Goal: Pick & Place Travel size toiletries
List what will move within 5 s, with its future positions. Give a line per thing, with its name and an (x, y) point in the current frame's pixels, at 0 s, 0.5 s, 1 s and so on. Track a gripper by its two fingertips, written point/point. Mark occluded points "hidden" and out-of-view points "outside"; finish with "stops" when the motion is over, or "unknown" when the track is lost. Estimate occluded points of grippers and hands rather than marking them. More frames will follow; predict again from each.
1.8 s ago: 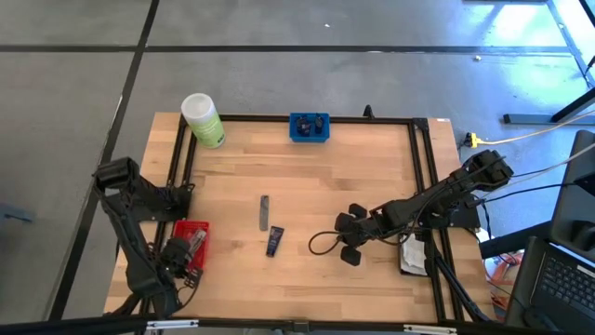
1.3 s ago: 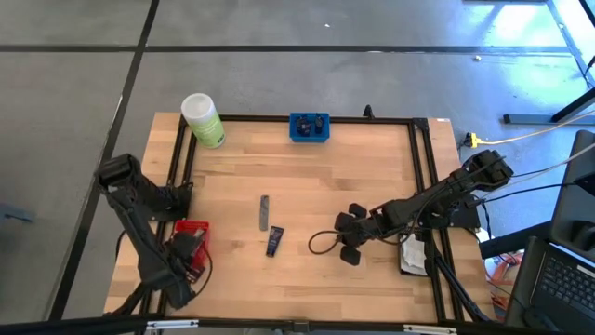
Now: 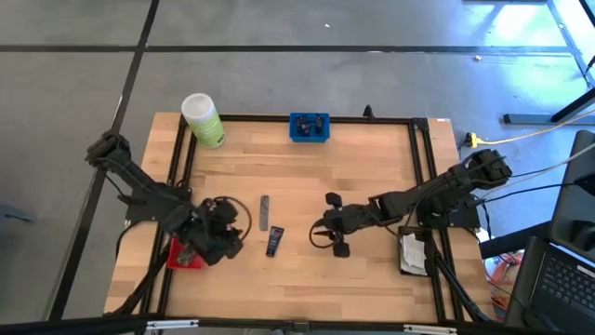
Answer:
dark toiletry tube: (275, 241) (275, 241) hidden hidden hidden hidden (290, 242) (303, 251) (310, 255) stops
robot's left gripper: (234, 221)/(241, 231) (257, 218)/(265, 226) (265, 238)/(273, 245) (270, 243)/(277, 250) (269, 244)/(275, 252) (269, 245)/(274, 252) (279, 245)/(283, 251) (293, 254)/(295, 259) (299, 257)/(300, 262) stops
robot's right gripper: (314, 234)/(313, 228) (306, 230)/(304, 220) (327, 229)/(327, 217) (330, 227)/(330, 217) (329, 227)/(328, 217) (330, 240)/(329, 232) (328, 251)/(328, 245) (325, 257)/(323, 247) (319, 257)/(317, 246) (321, 258)/(320, 255) (320, 254)/(320, 254)

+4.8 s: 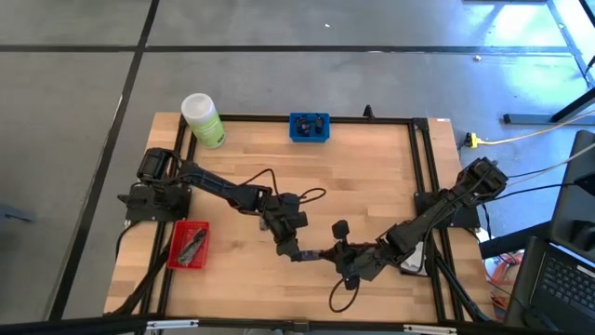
dark toiletry tube: (310, 256) (311, 256) (330, 244) (332, 211) (327, 166) (324, 140) (322, 130) (320, 126) (316, 126) stops
robot's left gripper: (300, 257)/(300, 261) (301, 256)/(301, 262) (301, 252)/(299, 260) (296, 229)/(298, 240) (298, 198)/(301, 211) (285, 185)/(290, 199) (270, 176)/(274, 189) (270, 175)/(274, 188) (270, 175)/(274, 188) (271, 180)/(274, 194) (271, 180)/(274, 194)
robot's right gripper: (320, 254)/(320, 254) (325, 253)/(325, 253) (346, 242)/(346, 242) (345, 212)/(345, 212) (340, 170)/(340, 170) (335, 143)/(335, 143) (334, 133)/(334, 133) (333, 132)/(333, 132) (330, 128)/(330, 128) (329, 124)/(329, 124) (327, 128)/(327, 128)

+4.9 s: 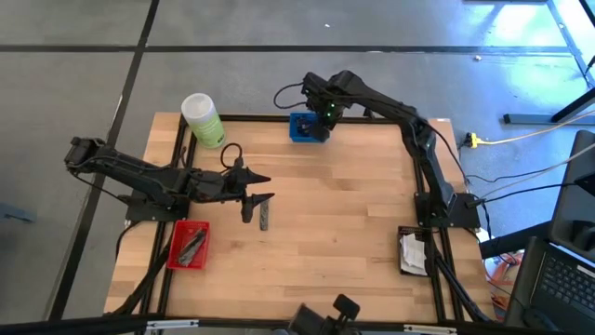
robot's left gripper: (271, 180)/(274, 194) (271, 180)/(274, 194) (271, 180)/(274, 194) (271, 180)/(274, 194) (271, 180)/(274, 194) (271, 180)/(274, 194) (271, 181)/(274, 195) (269, 187)/(271, 201) (268, 189)/(271, 202) (261, 194)/(265, 207) (257, 192)/(263, 202)
robot's right gripper: (327, 126)/(327, 126) (327, 131)/(327, 131) (327, 130)/(327, 130) (326, 131)/(326, 131) (326, 133)/(327, 131) (325, 132)/(327, 129) (323, 124)/(324, 122) (325, 131)/(325, 131) (322, 158)/(322, 157) (327, 196)/(327, 196) (338, 201)/(338, 201)

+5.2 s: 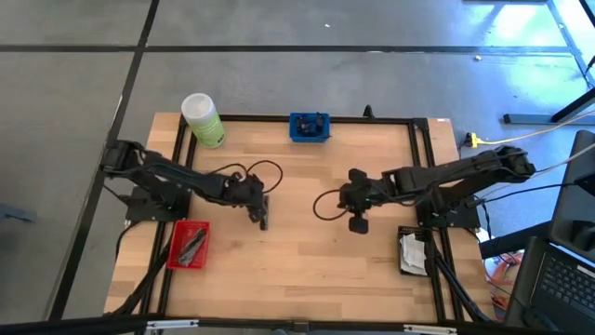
grey nail file: (264, 213) (267, 214) (278, 222) (287, 229) stops
robot's left gripper: (256, 193)/(262, 202) (273, 201)/(278, 210) (290, 212)/(295, 222) (291, 218)/(293, 229) (275, 226)/(277, 238) (274, 225)/(276, 239) (271, 225)/(274, 240) (272, 228)/(275, 241) (274, 231)/(275, 238) stops
robot's right gripper: (338, 206)/(338, 206) (337, 208)/(337, 208) (337, 209)/(337, 209) (337, 212)/(337, 212) (337, 213)/(337, 213) (335, 214)/(335, 214) (335, 214)/(335, 214) (333, 214)/(333, 213) (326, 216)/(326, 216) (319, 233)/(319, 230) (313, 240)/(311, 228)

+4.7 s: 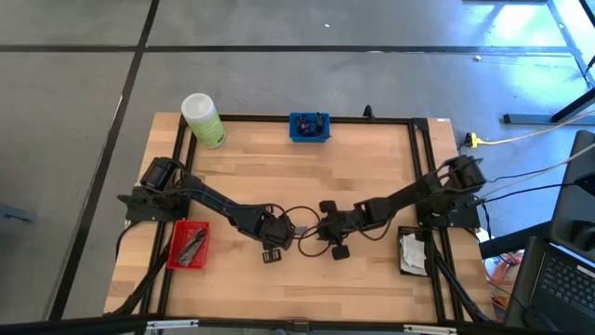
grey nail file: (290, 231) (291, 232) (296, 235) (300, 238) (301, 240) (301, 240) (303, 242) (307, 249) (309, 242) (308, 233) (307, 224)
robot's left gripper: (274, 233)/(275, 240) (273, 235)/(275, 242) (278, 240)/(280, 247) (282, 244)/(283, 251) (282, 246)/(283, 252) (284, 246)/(285, 252) (284, 245)/(285, 251) (284, 242)/(284, 253) (281, 217)/(283, 230) (283, 207)/(286, 221) (291, 210)/(292, 225)
robot's right gripper: (317, 238)/(316, 233) (313, 240)/(309, 227) (311, 240)/(307, 228) (310, 236)/(307, 228) (309, 236)/(309, 236) (309, 242)/(306, 232) (308, 240)/(308, 240) (321, 247)/(320, 246) (326, 239)/(326, 238) (325, 228)/(325, 227) (319, 222)/(319, 222)

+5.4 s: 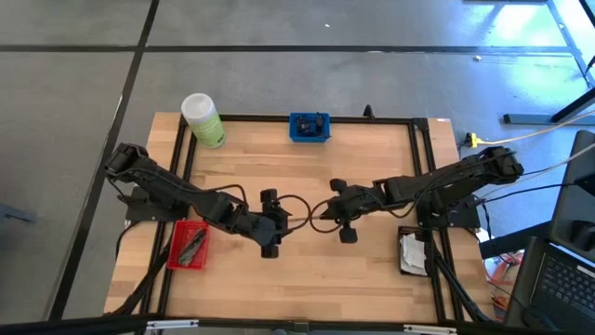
grey nail file: (305, 219) (300, 220) (300, 220) (299, 220) (278, 220) (256, 220) (242, 217) (233, 212) (225, 208) stops
robot's left gripper: (291, 215)/(292, 230) (289, 217)/(290, 231) (288, 218)/(289, 226) (289, 219)/(289, 220) (278, 209)/(278, 210) (248, 224)/(248, 225) (221, 229)/(222, 229) (210, 224)/(211, 224) (214, 219)/(215, 219) (218, 215)/(219, 215) (210, 234)/(211, 234)
robot's right gripper: (321, 218)/(321, 217) (314, 218)/(314, 217) (314, 219)/(314, 218) (315, 219)/(314, 218) (330, 220)/(329, 207) (346, 196)/(348, 185) (347, 184)/(348, 174) (348, 178)/(350, 168) stops

